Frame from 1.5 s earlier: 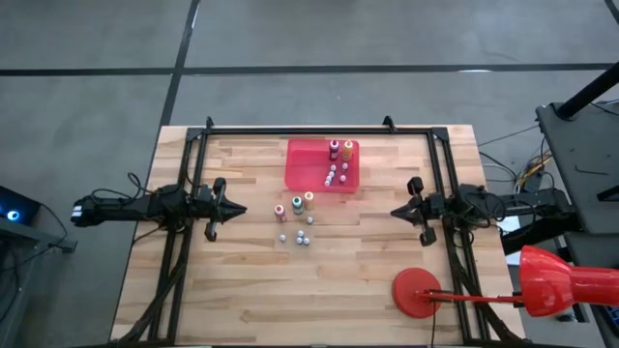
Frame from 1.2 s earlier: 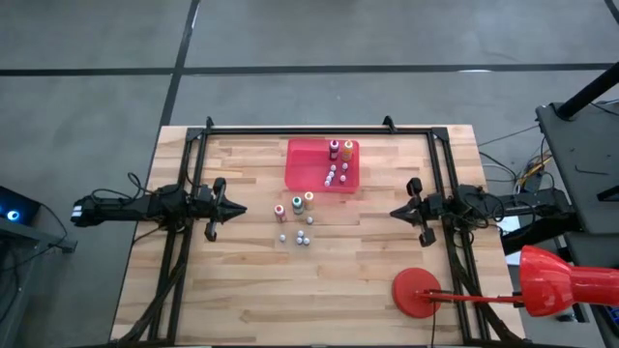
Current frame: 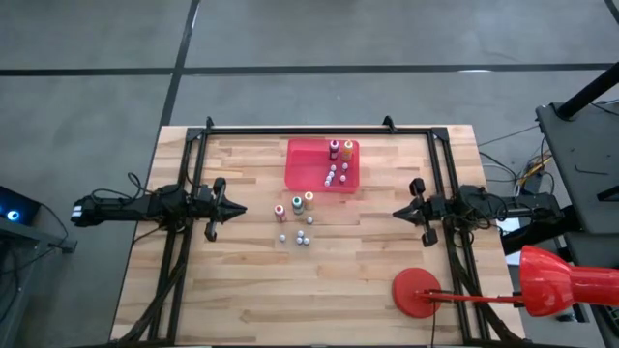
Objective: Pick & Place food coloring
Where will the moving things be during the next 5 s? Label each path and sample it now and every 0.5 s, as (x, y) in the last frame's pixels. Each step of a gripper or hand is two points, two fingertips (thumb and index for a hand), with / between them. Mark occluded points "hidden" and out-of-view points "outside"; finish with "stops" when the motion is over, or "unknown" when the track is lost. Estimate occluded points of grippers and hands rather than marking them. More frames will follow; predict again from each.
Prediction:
robot's left gripper: (247, 211)/(247, 211) (247, 211)/(247, 211) (247, 211)/(247, 211) (247, 211)/(247, 211) (246, 210)/(246, 210) (239, 199)/(239, 199) (228, 184)/(228, 184) (238, 171)/(238, 171) (256, 167)/(256, 169) (262, 160)/(262, 172) (266, 159)/(266, 171)

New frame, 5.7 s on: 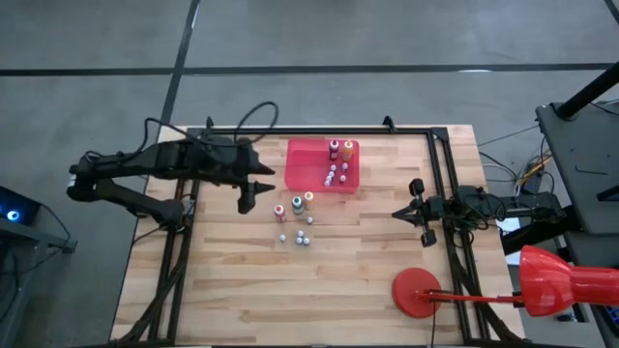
robot's left gripper: (273, 171)/(274, 182) (279, 183)/(280, 194) (279, 190)/(280, 201) (279, 197)/(280, 208) (280, 199)/(280, 209) (280, 204)/(280, 214) (281, 203)/(282, 213) (281, 199)/(283, 214) (284, 201)/(286, 215) (284, 202)/(286, 216) (284, 206)/(285, 212)

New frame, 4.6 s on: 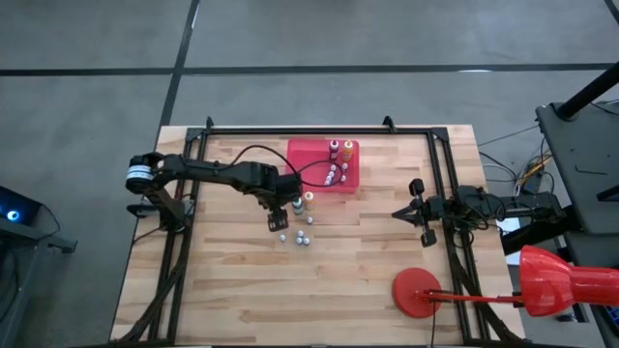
red food coloring bottle: hidden hidden hidden hidden hidden hidden (284, 149) (289, 141) (292, 134) (295, 128) (301, 128)
robot's left gripper: (284, 203)/(286, 215) (284, 207)/(285, 212) (281, 207)/(282, 213) (279, 190)/(279, 196) (280, 179)/(281, 184) (282, 170)/(283, 176) (281, 146)/(283, 152) (283, 131)/(285, 136) (287, 122)/(290, 126) (286, 116)/(288, 122) (294, 117)/(295, 122)

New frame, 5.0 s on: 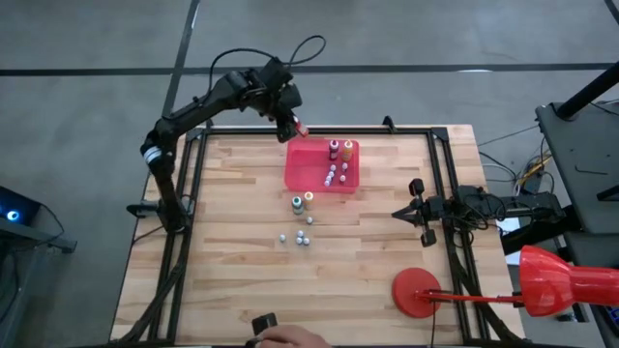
red food coloring bottle: (301, 128) (313, 130) hidden hidden hidden hidden hidden hidden hidden hidden (316, 150)
hand on the right: (280, 346)/(258, 343) (329, 346)/(302, 325) (341, 346)/(315, 325) (353, 346)/(328, 326) (361, 346)/(337, 325) stops
robot's left gripper: (294, 117)/(295, 122) (309, 120)/(310, 125) (315, 130)/(317, 135) (316, 137)/(318, 142) (316, 140)/(317, 145) stops

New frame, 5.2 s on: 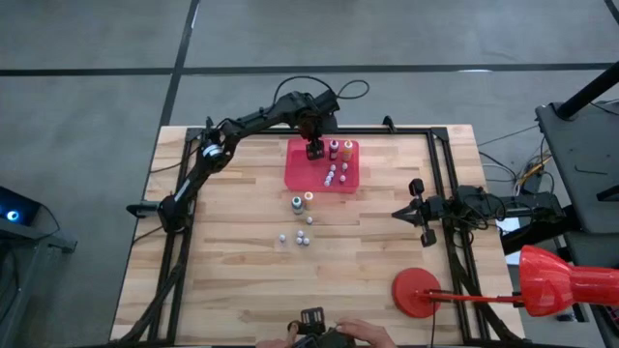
hand on the left: (289, 346)/(294, 326) (281, 346)/(285, 338) outside outside outside outside outside outside outside outside outside
hand on the right: (360, 346)/(337, 329) (343, 346)/(327, 340) outside outside outside outside outside outside outside outside outside
robot's left gripper: (317, 134)/(319, 146) (312, 128)/(315, 141) (307, 133)/(311, 146) (304, 146)/(308, 160) (299, 159)/(301, 174) (299, 162)/(301, 177) (284, 161)/(287, 176) (278, 166)/(281, 180) (287, 172)/(290, 185) (291, 183)/(293, 196) (295, 191)/(296, 204)

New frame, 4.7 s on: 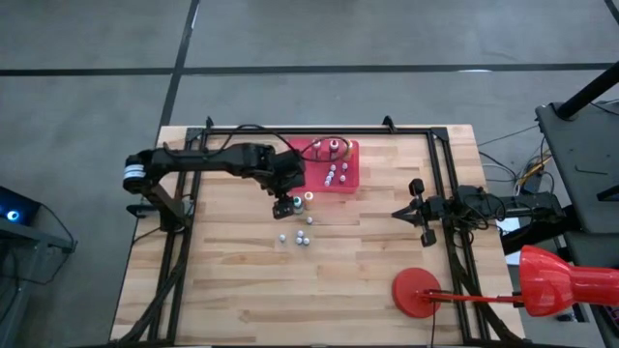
teal food coloring bottle: (297, 205) (297, 205) (297, 205) (297, 205) hidden hidden hidden hidden hidden hidden (289, 139)
robot's left gripper: (293, 189)/(295, 202) (296, 192)/(297, 205) (299, 194)/(300, 207) (301, 195)/(302, 207) (301, 197)/(301, 203) (300, 196)/(301, 201) (299, 176)/(299, 182) (296, 163)/(297, 168) (291, 145)/(293, 150) (287, 137)/(289, 142) (288, 130)/(289, 135)

